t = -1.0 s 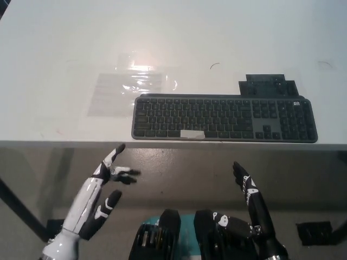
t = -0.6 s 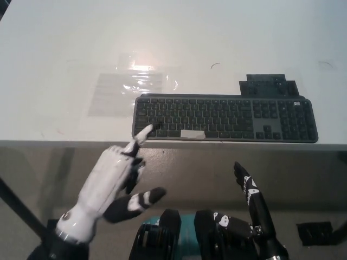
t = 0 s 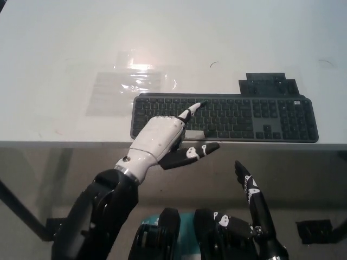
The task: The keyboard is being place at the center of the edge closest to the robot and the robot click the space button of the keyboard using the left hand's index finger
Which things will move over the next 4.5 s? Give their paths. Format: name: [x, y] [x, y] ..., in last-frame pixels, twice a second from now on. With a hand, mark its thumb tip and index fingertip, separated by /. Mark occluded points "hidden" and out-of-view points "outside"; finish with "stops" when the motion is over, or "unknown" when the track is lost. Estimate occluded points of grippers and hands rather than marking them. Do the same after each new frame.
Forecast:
left robot hand: [217, 145]/[206, 102] [213, 151]/[198, 118] [212, 164]/[198, 132] [208, 159]/[195, 130] [208, 163]/[196, 132] [208, 176]/[196, 138] [188, 197]/[183, 137] [148, 210]/[151, 151] [130, 204]/[135, 173] [123, 203]/[128, 177]
right robot hand: [207, 212]/[237, 162] [207, 210]/[237, 160] [207, 207]/[237, 158] [207, 205]/[237, 157] [206, 203]/[237, 155] [208, 206]/[237, 157] [207, 209]/[237, 160] [207, 210]/[237, 161] [205, 211]/[234, 161] [203, 213]/[232, 162]

